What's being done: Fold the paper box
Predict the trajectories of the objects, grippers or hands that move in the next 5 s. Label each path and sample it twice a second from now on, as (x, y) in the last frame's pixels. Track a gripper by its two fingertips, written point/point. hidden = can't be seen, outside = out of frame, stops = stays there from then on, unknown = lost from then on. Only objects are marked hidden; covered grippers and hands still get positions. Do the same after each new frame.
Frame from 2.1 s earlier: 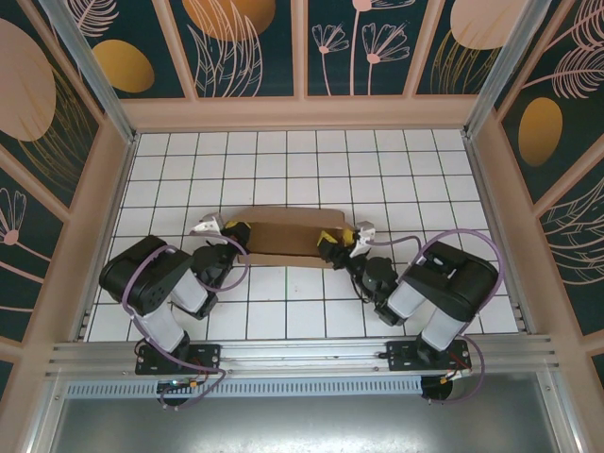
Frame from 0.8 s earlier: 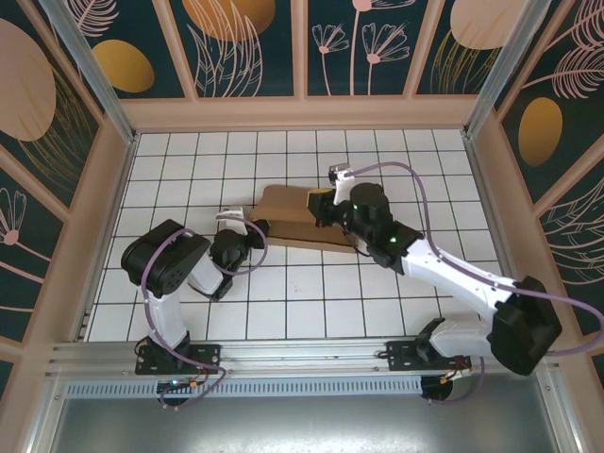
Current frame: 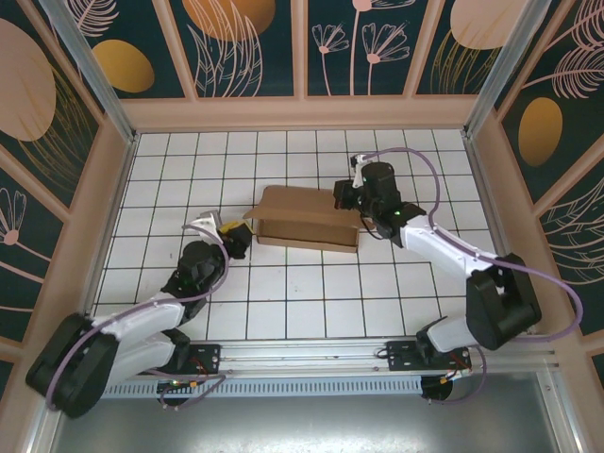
robot's left gripper: (237, 222)/(247, 221) (222, 172)/(241, 168) (251, 199)/(268, 195) (258, 198)/(274, 195) (265, 208)/(272, 206) (261, 205)/(267, 203) (259, 204)/(264, 202) (244, 200)/(258, 196) (271, 191)/(279, 191) (277, 206)/(284, 205) (277, 205)/(283, 204)
robot's right gripper: (337, 186)/(337, 186) (338, 208)/(344, 208) (356, 193)/(376, 198) (356, 211)/(375, 218) (355, 215)/(364, 219) (351, 204)/(357, 208) (350, 204)/(355, 207) (355, 207)/(370, 215) (301, 228)/(318, 210) (301, 241)/(308, 218) (305, 231)/(308, 220)

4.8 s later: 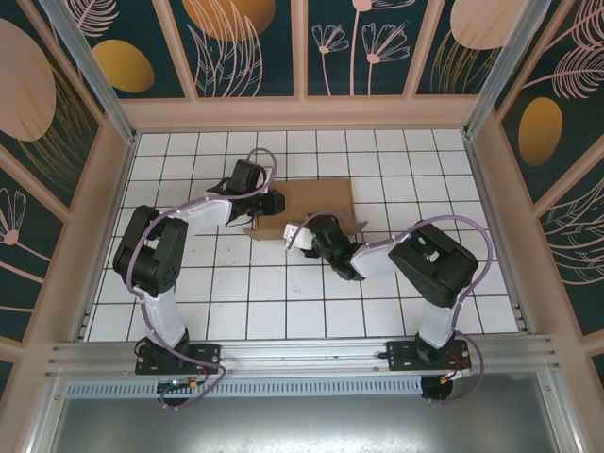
brown cardboard box: (304, 210) (305, 210) (305, 210) (305, 210) (303, 211) (298, 212) (296, 212) (288, 214) (286, 209) (291, 228) (291, 228)
robot's left gripper: (278, 205)/(283, 205) (274, 202)/(284, 202) (242, 191)/(257, 187) (242, 186)/(259, 182) (247, 205)/(257, 203) (248, 203)/(251, 202) (247, 204)/(249, 203) (235, 203)/(244, 199) (231, 183)/(249, 186) (245, 193)/(263, 204) (260, 217)/(272, 235)
robot's right gripper: (305, 234)/(309, 219) (306, 231)/(314, 214) (337, 190)/(352, 183) (353, 169)/(372, 165) (352, 190)/(368, 192) (344, 199)/(358, 205) (333, 199)/(344, 207) (332, 206)/(336, 212) (334, 202)/(338, 209) (338, 204)/(342, 211) (339, 208)/(345, 217)

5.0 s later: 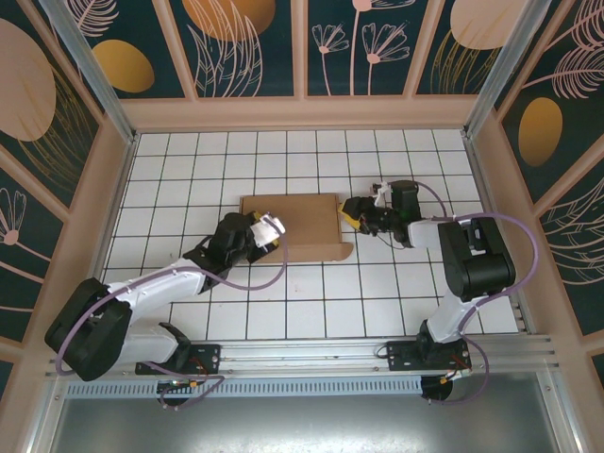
brown cardboard box: (291, 228) (291, 228) (291, 228) (287, 229) (283, 229) (283, 226) (291, 221) (297, 220) (296, 214) (292, 209) (287, 210)
robot's left gripper: (261, 218)/(273, 236) (223, 199)/(241, 200) (235, 214)/(245, 211) (241, 212)/(245, 211) (238, 211)/(240, 210) (238, 210)/(240, 209) (224, 189)/(238, 189) (276, 221)/(287, 238) (280, 222)/(288, 240) (272, 212)/(278, 233) (270, 203)/(275, 218)
robot's right gripper: (339, 209)/(345, 217) (339, 204)/(349, 212) (337, 210)/(347, 219) (336, 208)/(347, 218) (331, 206)/(344, 218) (314, 214)/(321, 224) (327, 207)/(331, 216) (329, 211)/(333, 221) (330, 207)/(333, 217) (329, 202)/(330, 212) (325, 204)/(325, 215)

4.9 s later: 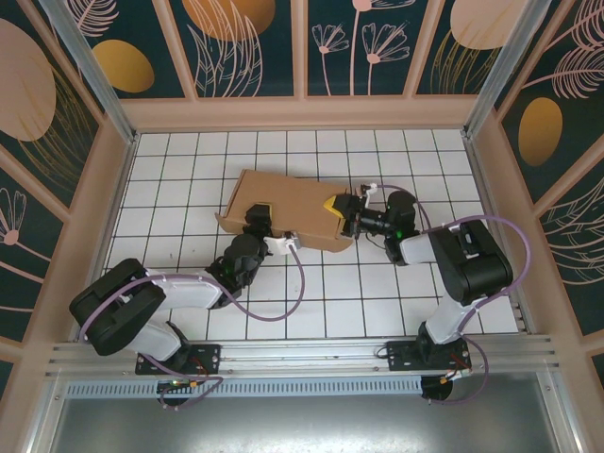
brown cardboard box: (287, 210) (287, 207) (293, 212) (305, 233) (312, 233) (314, 227) stops
robot's left gripper: (269, 205)/(275, 222) (268, 206)/(271, 218) (274, 206)/(276, 221) (279, 231)/(280, 247) (291, 229)/(292, 245) (303, 223)/(304, 242) (300, 212)/(304, 241) (297, 188)/(308, 223) (281, 179)/(304, 190) (294, 190)/(294, 190) (293, 199)/(293, 199)
robot's right gripper: (325, 204)/(325, 215) (326, 200)/(325, 218) (359, 194)/(375, 209) (372, 189)/(404, 195) (345, 190)/(360, 190) (348, 196)/(355, 201) (341, 203)/(347, 208) (341, 197)/(347, 202) (340, 198)/(346, 202) (339, 199)/(346, 202) (339, 196)/(354, 201)

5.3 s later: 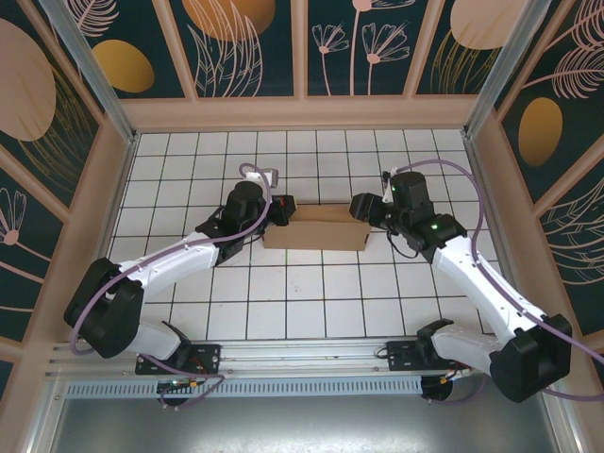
robot's left gripper: (293, 199)/(294, 199) (293, 199)/(294, 199) (293, 200)/(294, 200) (293, 200)/(294, 200) (294, 200)/(294, 200) (294, 200)/(294, 200) (294, 200)/(294, 200) (260, 193)/(278, 191) (249, 212)/(266, 207) (255, 212)/(268, 207) (255, 212)/(265, 208)
robot's right gripper: (354, 204)/(370, 209) (356, 210)/(373, 214) (360, 209)/(377, 214) (358, 210)/(368, 214) (363, 204)/(377, 209) (324, 201)/(330, 201) (322, 211)/(326, 211) (321, 209)/(326, 209) stops

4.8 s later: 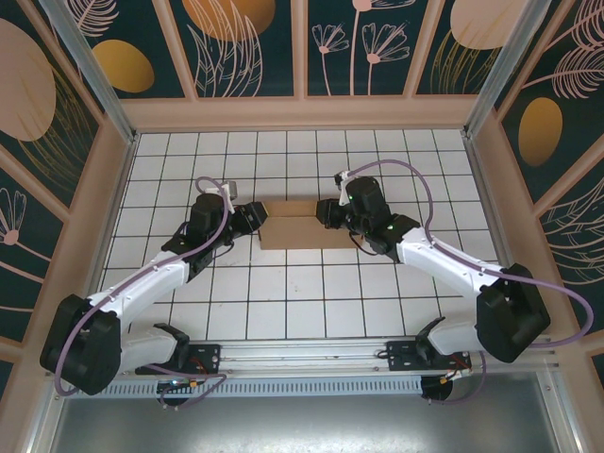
brown cardboard box: (311, 224) (313, 225) (314, 226) (314, 224) (312, 217) (309, 204) (307, 191) stops
robot's left gripper: (255, 212)/(265, 208) (257, 211)/(265, 208) (258, 212)/(267, 209) (258, 211)/(267, 208) (256, 206)/(265, 203) (253, 192)/(262, 189) (255, 180)/(263, 176) (252, 176)/(263, 171) (250, 176)/(269, 169) (231, 160)/(261, 152) (212, 145)/(249, 151)
robot's right gripper: (318, 207)/(323, 207) (316, 210)/(325, 209) (347, 195)/(365, 196) (360, 211)/(379, 216) (354, 203)/(365, 206) (350, 190)/(360, 193) (350, 178)/(360, 181) (344, 171)/(357, 176) (338, 168)/(358, 175) (344, 160)/(368, 167) (350, 140)/(373, 134)

